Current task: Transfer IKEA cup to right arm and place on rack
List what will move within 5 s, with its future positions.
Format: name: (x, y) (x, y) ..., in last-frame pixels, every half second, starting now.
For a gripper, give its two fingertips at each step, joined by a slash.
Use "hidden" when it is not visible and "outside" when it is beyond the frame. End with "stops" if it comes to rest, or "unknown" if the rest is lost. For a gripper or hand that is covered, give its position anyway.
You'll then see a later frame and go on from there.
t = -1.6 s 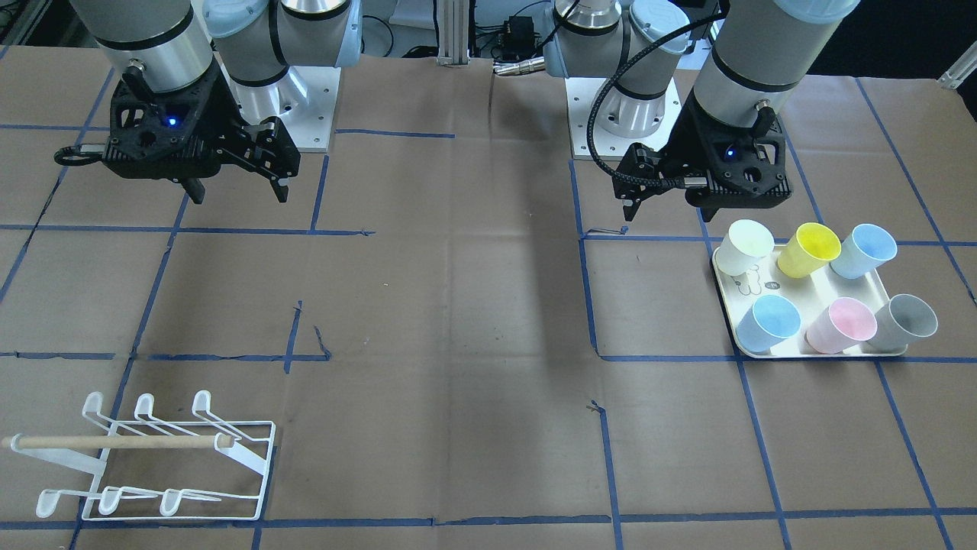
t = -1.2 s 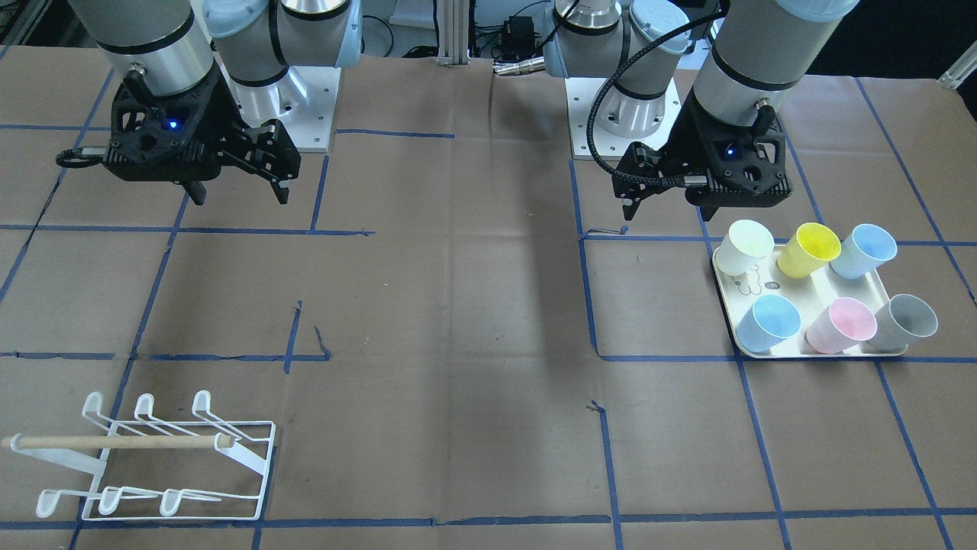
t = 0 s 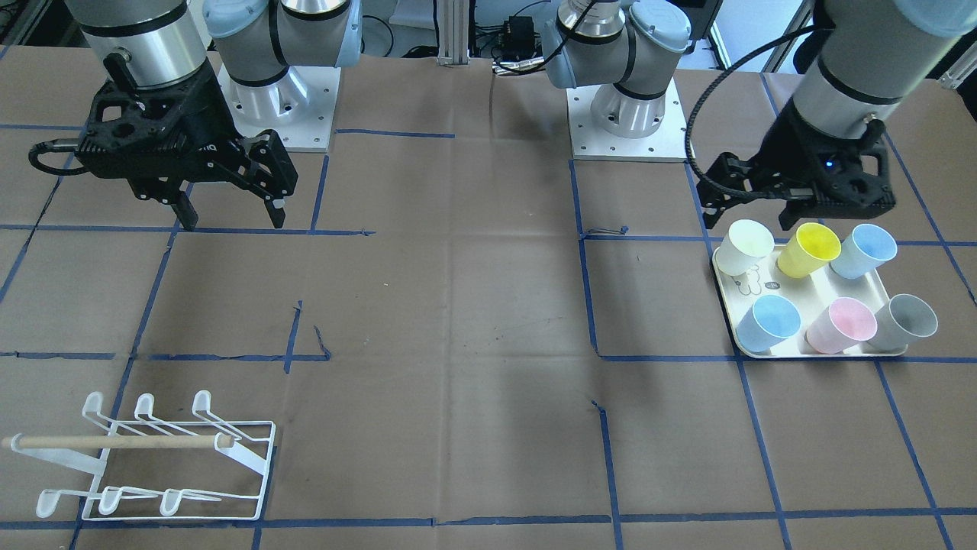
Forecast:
light blue cup: (768, 322) (768, 322) (768, 322) (768, 322) (768, 322) (774, 322) (792, 320) (805, 318) (745, 326) (684, 334) (614, 322)
robot's left gripper: (775, 225)/(706, 223) (830, 235)/(768, 233) (817, 280)/(760, 279) (790, 303)/(737, 301) (773, 306)/(722, 306) (766, 310)/(736, 310) (759, 312)/(757, 312) (796, 300)/(794, 300) (814, 292)/(813, 292) (700, 311)/(699, 310) (592, 296)/(590, 295)
robot's right gripper: (280, 220)/(201, 223) (325, 217)/(253, 230) (329, 224)/(257, 237) (345, 243)/(279, 257) (354, 237)/(290, 254) (357, 238)/(293, 255) (355, 240)/(293, 258) (363, 227)/(320, 251) (358, 198)/(344, 227) (373, 171)/(364, 207) (378, 166)/(372, 202)

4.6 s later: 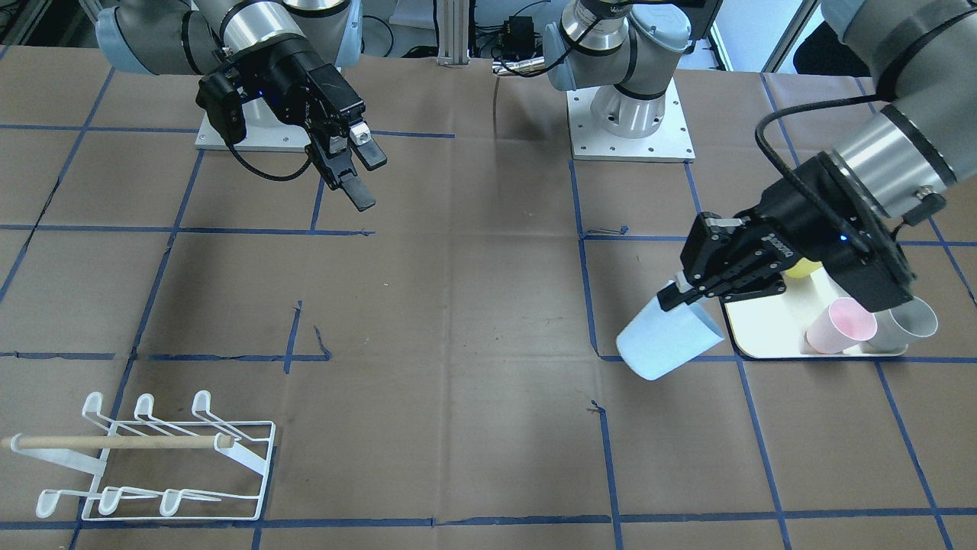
light blue cup: (669, 336) (596, 317) (523, 297) (471, 278) (448, 258) (444, 255) stops
robot's left gripper: (667, 307)/(666, 306) (578, 297)/(577, 296) (529, 284)/(528, 283) (466, 238)/(465, 237) (450, 224)/(449, 222) (444, 219)/(443, 218) stops
robot's right gripper: (376, 167)/(368, 205) (378, 166)/(372, 203) (370, 173)/(373, 203) (368, 180)/(373, 207) (381, 192)/(384, 213) (397, 213)/(396, 225) (401, 226)/(399, 237) (421, 238)/(416, 248) (437, 258)/(428, 265) stops

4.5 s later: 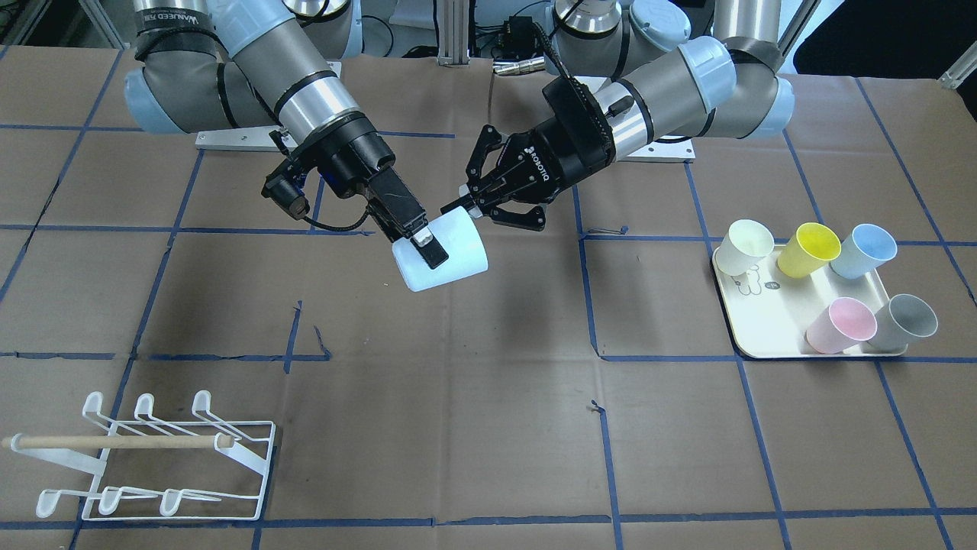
light blue cup: (440, 252) (440, 252) (441, 251) (433, 254) (361, 289) (288, 323) (228, 374) (170, 430) (125, 481) (131, 510) (147, 514)
robot's left gripper: (443, 217)/(442, 216) (444, 219)/(442, 215) (460, 239)/(438, 201) (531, 274)/(486, 208) (651, 322)/(591, 272) (723, 351)/(654, 338) (724, 268)/(652, 267) (711, 221)/(641, 220) (737, 202)/(671, 206) (776, 176)/(717, 179) (798, 178)/(744, 177)
robot's right gripper: (438, 260)/(430, 266) (441, 264)/(434, 269) (443, 263)/(436, 268) (440, 265)/(433, 270) (398, 290)/(389, 298) (305, 321)/(286, 336) (226, 385)/(184, 392) (164, 450)/(99, 452) (153, 493)/(85, 494) (157, 528)/(90, 530) (170, 524)/(107, 525)

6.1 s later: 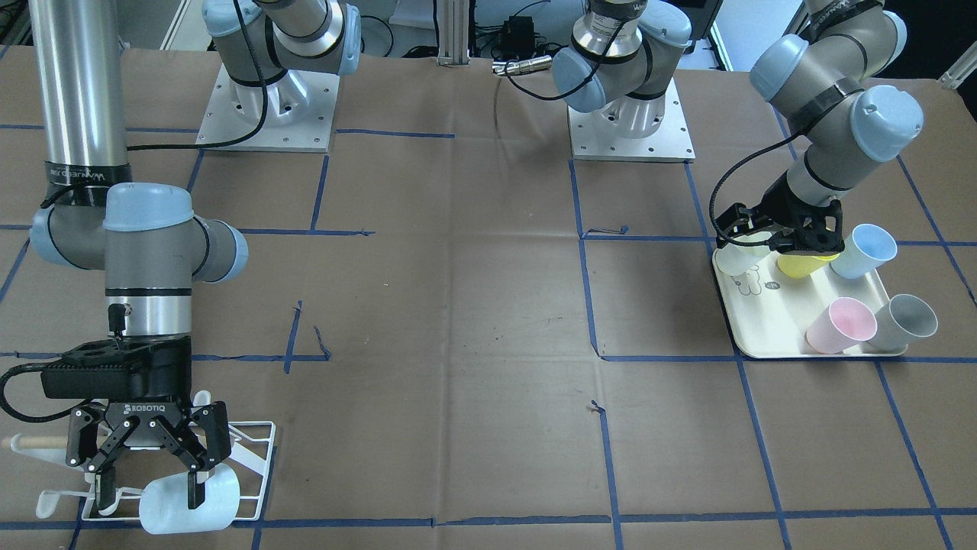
white cup: (743, 247) (743, 247) (754, 247) (767, 246) (779, 244) (729, 270) (676, 296) (619, 322) (531, 332) (485, 322) (461, 305)
robot's left gripper: (767, 246)/(720, 244) (750, 258)/(702, 254) (755, 254)/(708, 251) (740, 245)/(731, 245) (763, 233)/(762, 233) (811, 217)/(809, 217) (739, 265)/(738, 265) (611, 288)/(610, 286) (525, 300)/(523, 298) (463, 285)/(462, 283) (453, 269)/(452, 267)
robot's right gripper: (193, 502)/(109, 503) (176, 481)/(87, 483) (224, 393)/(142, 414) (292, 281)/(236, 317) (360, 237)/(328, 275) (366, 217)/(357, 249) (366, 218)/(359, 248) (367, 221)/(359, 250) (367, 223)/(360, 252) (370, 234)/(364, 254) (371, 245)/(374, 257)

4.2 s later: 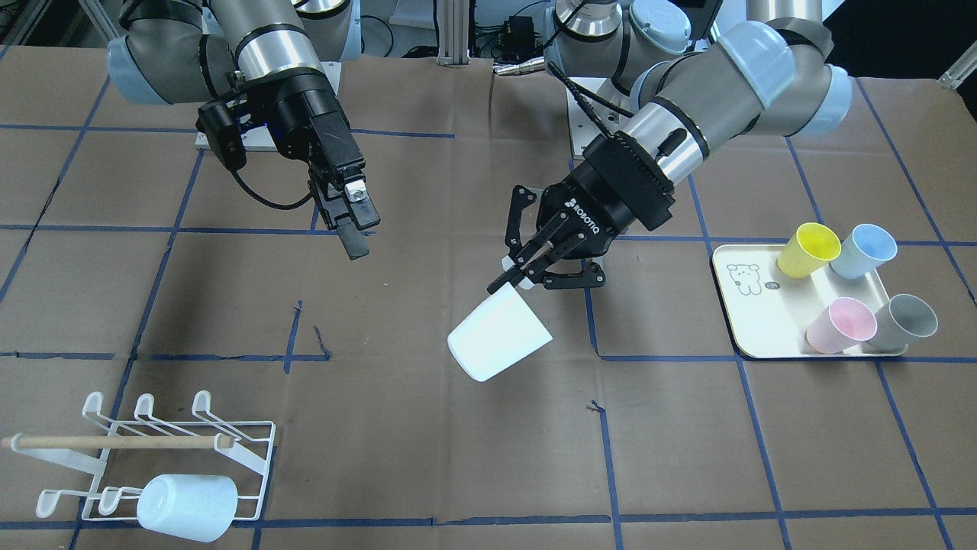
white cup: (499, 333) (475, 315) (456, 301) (450, 296) (450, 296) (449, 295) (449, 295) (449, 295) (449, 294) stops
robot's left gripper: (493, 295)/(491, 294) (457, 278)/(456, 276) (451, 265)/(450, 264) (444, 261)/(443, 260) (443, 260)/(442, 259) (443, 259)/(442, 258) (443, 259)/(441, 258) (443, 259)/(441, 257) (443, 258)/(441, 257) (446, 261)/(438, 251) (486, 284)/(437, 226)
robot's right gripper: (368, 227)/(361, 253) (370, 237)/(368, 254) (374, 255)/(377, 263) (397, 285)/(395, 287) (424, 288)/(418, 286) (441, 284)/(432, 280) (444, 296)/(435, 292) (445, 306)/(436, 300) (448, 310)/(440, 306) (448, 308)/(440, 304) (453, 303)/(444, 300)

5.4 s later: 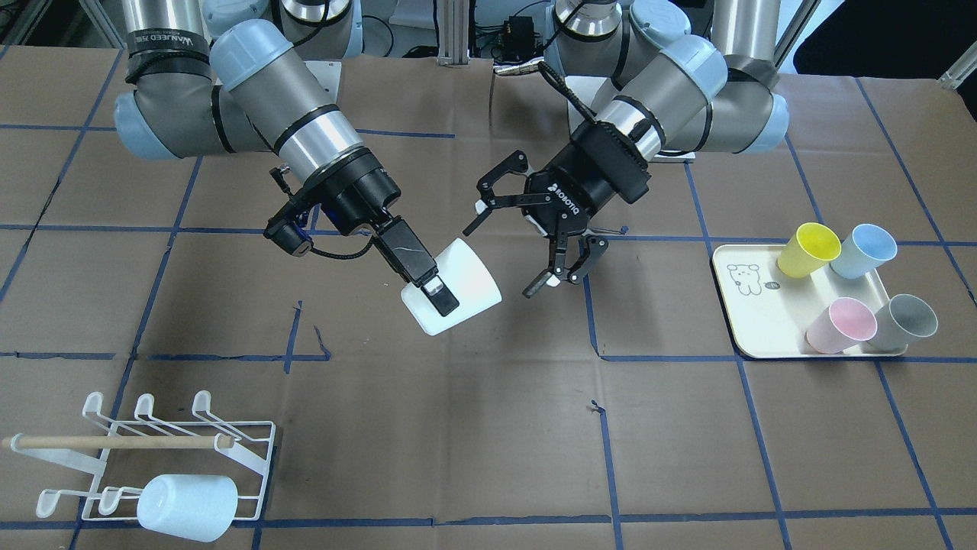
white cup: (452, 287) (323, 344) (179, 392) (48, 436) (29, 459) (10, 482) (11, 499) (32, 506) (54, 510) (75, 515) (78, 507)
robot's left gripper: (535, 291)/(479, 236) (621, 272)/(559, 237) (702, 261)/(635, 255) (713, 233)/(640, 237) (705, 221)/(634, 222) stops
robot's right gripper: (444, 310)/(437, 306) (326, 361)/(321, 362) (177, 418)/(152, 418) (36, 457)/outside outside outside outside (16, 524)/outside (33, 516)/outside (43, 511)/outside (31, 496)/outside

